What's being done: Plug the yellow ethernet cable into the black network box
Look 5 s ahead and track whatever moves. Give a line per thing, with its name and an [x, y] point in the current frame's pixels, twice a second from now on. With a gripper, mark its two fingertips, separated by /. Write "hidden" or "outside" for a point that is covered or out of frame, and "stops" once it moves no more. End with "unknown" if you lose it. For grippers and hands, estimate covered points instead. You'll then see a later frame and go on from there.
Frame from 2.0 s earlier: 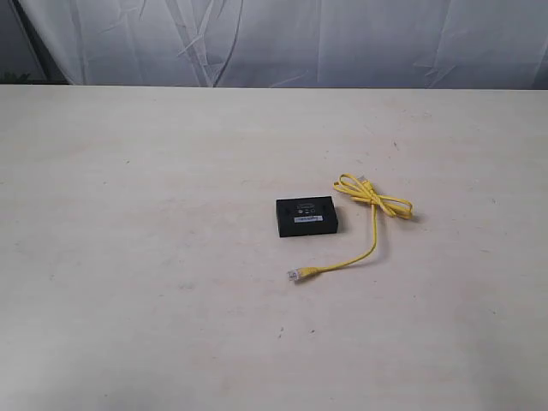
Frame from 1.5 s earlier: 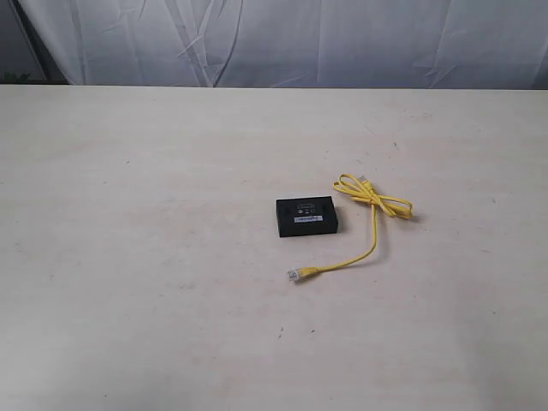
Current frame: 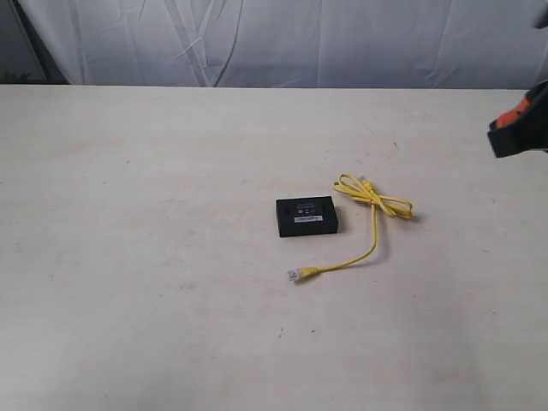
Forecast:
yellow ethernet cable: [363, 221] [363, 221] [363, 221] [363, 221] [363, 221] [363, 221] [363, 221] [363, 221] [363, 221] [372, 225] [432, 233]
robot's right gripper: [490, 136]/[490, 136] [373, 178]/[373, 178] [332, 242]/[332, 242] [322, 266]/[316, 251] [328, 281]/[314, 251] [317, 279]/[305, 249] [322, 278]/[309, 248] [322, 288]/[311, 257] [317, 284]/[313, 272] [321, 273]/[321, 266] [371, 256]/[373, 250]

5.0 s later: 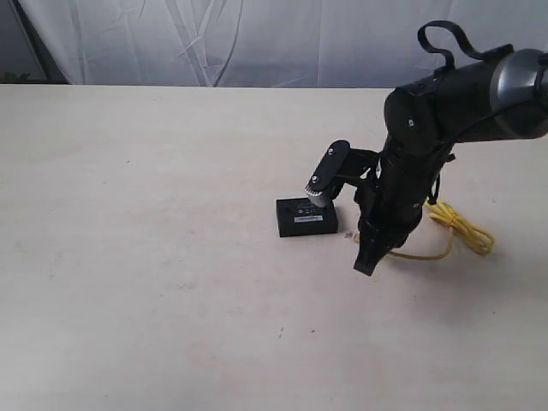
yellow ethernet cable: [432, 233] [453, 232] [459, 229] [459, 230] [456, 232] [455, 231] [454, 231] [453, 231] [455, 232] [461, 233] [460, 239]
robot's left gripper: outside outside [161, 154]/[162, 154] [254, 168]/[254, 168] [292, 189]/[293, 189] [292, 203]/[292, 203] [289, 202]/[290, 202] [287, 194]/[287, 194] [281, 242]/[281, 242] [279, 166]/[279, 166] [289, 196]/[289, 196]
robot's right gripper: [371, 256]/[373, 250] [372, 236]/[376, 232] [382, 232]/[386, 227] [373, 233]/[376, 229] [371, 238]/[375, 234] [371, 236]/[374, 232] [370, 233]/[374, 229] [368, 232]/[372, 228] [368, 232]/[372, 228] [381, 242]/[385, 238] [374, 241]/[379, 238]

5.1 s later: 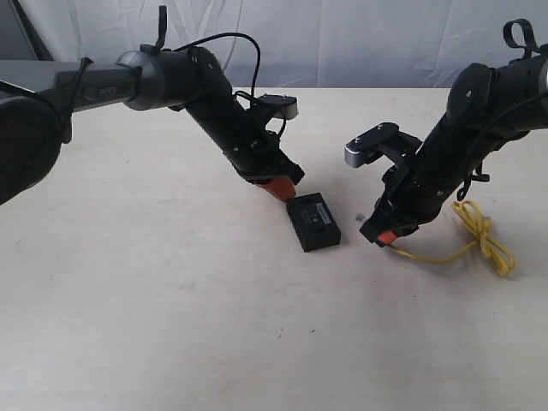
yellow ethernet cable: [459, 241] [462, 241] [457, 253] [454, 260] [458, 257] [466, 247] [462, 249] [455, 251] [451, 250] [448, 249] [446, 249]
robot's left gripper: [292, 200]/[292, 200] [279, 216]/[280, 216] [291, 169]/[291, 169] [314, 197]/[314, 197] [303, 218]/[303, 218] [291, 208]/[291, 208] [296, 206]/[296, 207] [295, 207]/[296, 207] [296, 204]/[296, 204] [298, 194]/[299, 194] [268, 198]/[268, 198]
robot's right gripper: [374, 243]/[379, 240] [379, 247]/[383, 243] [367, 249]/[372, 246] [368, 259]/[373, 256] [363, 244]/[368, 241] [376, 229]/[380, 226] [374, 250]/[377, 246] [362, 259]/[365, 254] [360, 255]/[363, 250] [357, 250]/[360, 245] [359, 250]/[362, 245]

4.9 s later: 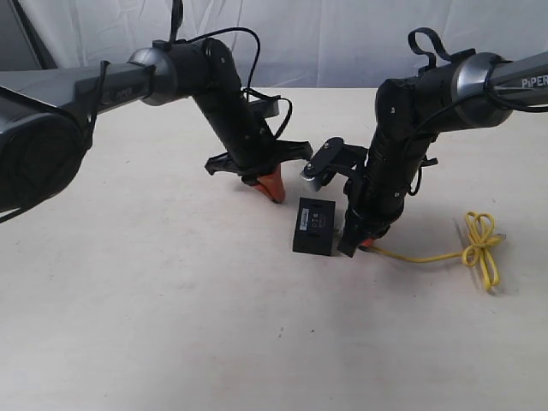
black network box: [314, 226] [312, 227] [311, 226] [310, 225] [311, 225] [313, 225] [313, 222] [308, 220] [298, 211] [281, 216] [267, 220]
yellow ethernet cable: [448, 248] [439, 253] [440, 252] [441, 250] [442, 249] [441, 248] [436, 245] [430, 244] [421, 240] [405, 234] [391, 230]
robot's left gripper: [281, 200]/[281, 200] [286, 215]/[286, 215] [294, 217]/[294, 217] [299, 212]/[299, 212] [300, 218]/[300, 218] [302, 221]/[302, 221] [302, 221]/[303, 221] [301, 216]/[301, 216] [288, 201]/[288, 201] [247, 205]/[247, 205] [171, 161]/[171, 161]
robot's right gripper: [358, 249]/[361, 244] [350, 263]/[353, 257] [346, 260]/[350, 255] [351, 256]/[354, 251] [352, 252]/[355, 246] [351, 252]/[354, 247] [347, 246]/[350, 241] [338, 246]/[340, 241] [331, 236]/[334, 231] [323, 231]/[326, 226] [293, 231]/[295, 225]

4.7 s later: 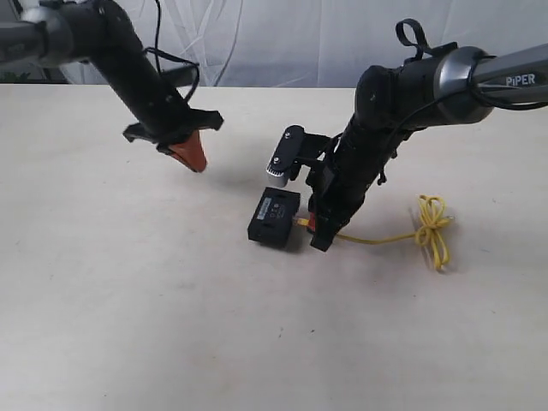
black network box: [274, 218] [263, 222] [251, 226] [247, 228] stops
yellow ethernet cable: [399, 231] [385, 230] [372, 228] [366, 228] stops
robot's left gripper: [208, 177]/[208, 177] [154, 178]/[154, 178] [116, 193]/[116, 193] [51, 139]/[51, 139] [21, 129]/[22, 129] outside outside outside outside outside outside
robot's right gripper: [314, 234]/[316, 229] [289, 243]/[290, 237] [280, 253]/[288, 219] [366, 166]/[366, 165] [536, 146]/[536, 146] outside outside outside outside stops

